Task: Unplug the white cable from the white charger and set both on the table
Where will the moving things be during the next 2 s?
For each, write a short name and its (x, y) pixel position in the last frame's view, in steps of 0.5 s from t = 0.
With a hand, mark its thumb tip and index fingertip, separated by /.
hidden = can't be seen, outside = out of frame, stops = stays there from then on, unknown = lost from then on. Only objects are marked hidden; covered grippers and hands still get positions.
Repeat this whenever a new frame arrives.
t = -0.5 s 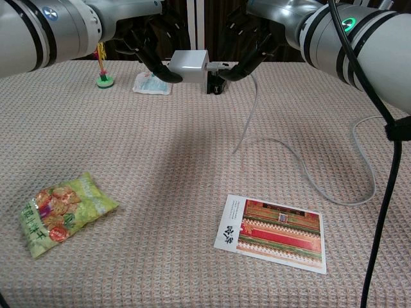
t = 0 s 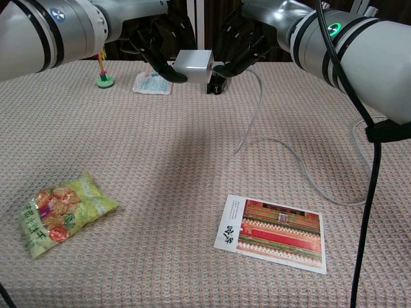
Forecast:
white charger: (193, 66) (194, 66) (189, 69) (151, 90) (142, 113)
white cable: (304, 146) (304, 146) (304, 146) (319, 138) (313, 153)
left robot hand: (186, 80)/(191, 55) (187, 80)/(192, 55) (180, 84)/(184, 58) (143, 103)/(149, 76) (133, 114)/(144, 84)
right robot hand: (215, 69)/(216, 59) (213, 71)/(216, 60) (211, 73)/(214, 62) (278, 54)/(282, 45) (279, 58)/(279, 45)

